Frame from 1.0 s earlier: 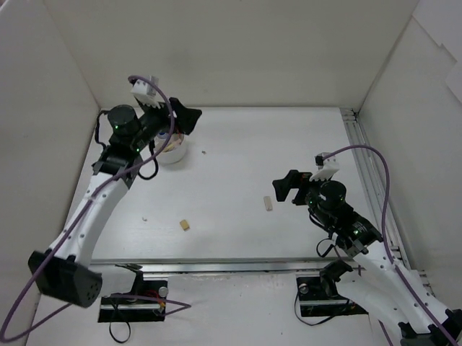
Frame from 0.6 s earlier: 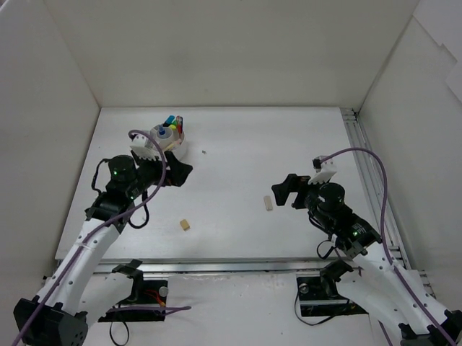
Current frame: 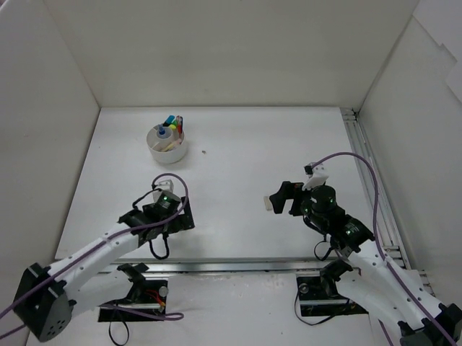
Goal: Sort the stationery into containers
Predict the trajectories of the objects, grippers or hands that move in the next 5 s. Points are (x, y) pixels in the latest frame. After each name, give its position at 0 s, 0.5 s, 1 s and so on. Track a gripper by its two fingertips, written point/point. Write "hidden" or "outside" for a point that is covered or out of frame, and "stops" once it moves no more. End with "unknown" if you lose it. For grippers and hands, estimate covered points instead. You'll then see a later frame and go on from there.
tan eraser: hidden (185, 225) hidden hidden hidden (151, 134) (152, 138) (157, 142) stops
long white eraser: (268, 203) (268, 203) (268, 203) (268, 203) (268, 203) (268, 203) (268, 203) (268, 203) (268, 203) hidden (234, 203)
robot's left gripper: (166, 227)/(190, 222) (177, 222)/(191, 219) (187, 222)/(189, 222) (156, 167)/(159, 166) (137, 125)/(140, 125) (150, 133)/(152, 133) (150, 136)/(155, 135) (138, 139)/(159, 134) (126, 156)/(150, 150) (140, 165)/(162, 161) (203, 185)/(218, 189)
robot's right gripper: (271, 197)/(293, 196) (271, 197)/(294, 196) (273, 197)/(296, 197) (274, 196)/(297, 196) (259, 167)/(283, 168) (263, 165)/(287, 167) (266, 168)/(290, 171) (266, 177)/(290, 180) (260, 202)/(281, 203) (262, 206)/(264, 206) (230, 209)/(232, 207)

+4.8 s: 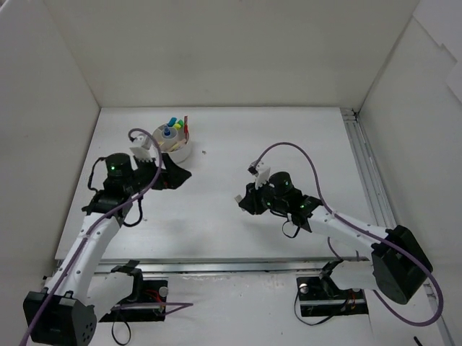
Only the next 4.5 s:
long white eraser: (240, 202) (227, 205) hidden hidden (172, 155) (145, 129) (154, 131) (158, 137) hidden hidden
robot's left gripper: (172, 173)/(191, 173) (213, 188)/(227, 192) (230, 198)/(235, 200) (229, 195)/(230, 196) (159, 142)/(160, 142) (143, 123)/(144, 123) (153, 127)/(153, 127) (151, 130)/(161, 128) (113, 149)/(139, 141) (107, 206)/(129, 190)
robot's right gripper: (240, 204)/(242, 203) (227, 208)/(228, 206) (232, 204)/(233, 202) (225, 209)/(241, 192) (234, 198)/(255, 185) (244, 185)/(268, 177) (249, 183)/(273, 177) (251, 182)/(274, 176) (271, 179)/(297, 179) (300, 187)/(325, 194)

